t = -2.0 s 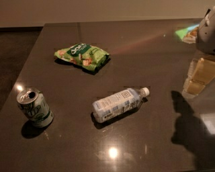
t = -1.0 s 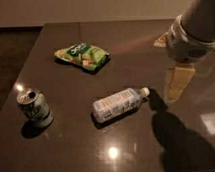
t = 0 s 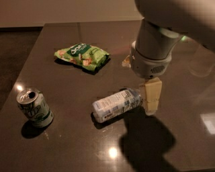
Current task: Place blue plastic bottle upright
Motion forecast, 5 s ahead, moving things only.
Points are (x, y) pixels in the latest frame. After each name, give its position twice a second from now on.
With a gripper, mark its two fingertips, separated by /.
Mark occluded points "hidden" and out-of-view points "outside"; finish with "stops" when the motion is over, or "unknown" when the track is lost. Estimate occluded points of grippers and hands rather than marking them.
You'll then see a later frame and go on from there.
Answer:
clear plastic bottle with blue label: (120, 104) (120, 104) (120, 104) (120, 104) (121, 102) (125, 88) (128, 74) (133, 67) (134, 64) (135, 61) (136, 57)
robot gripper: (123, 64)/(150, 114) (117, 72)/(146, 119) (114, 78)/(144, 123) (116, 85)/(136, 117) (121, 88)/(131, 108) (123, 75)/(136, 95) (126, 62)/(140, 82) (127, 55)/(146, 73) (127, 52)/(147, 68) (127, 48)/(148, 63) (127, 46)/(146, 57)

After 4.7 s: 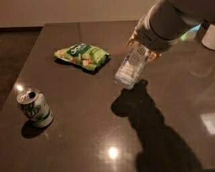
clear plastic bottle with blue label: (135, 60) (136, 56) (137, 51) (136, 49) (135, 47) (134, 46) (131, 44) (136, 44) (143, 50) (142, 55) (141, 59)
robot gripper: (127, 47)/(148, 62) (127, 46)/(145, 54) (127, 44)/(143, 47) (125, 42)/(141, 43) (124, 39)/(138, 39) (124, 38)/(138, 36) (121, 36)/(135, 34) (127, 37)/(141, 34) (134, 46)/(149, 42) (132, 53)/(148, 46) (130, 59)/(148, 50)

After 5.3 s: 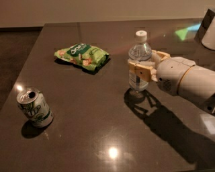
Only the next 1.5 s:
clear plastic bottle with blue label: (140, 62) (138, 66) (135, 70) (134, 73)
robot gripper: (129, 64)/(148, 53) (127, 68)/(146, 57) (124, 71)/(144, 60) (123, 74)/(142, 63)

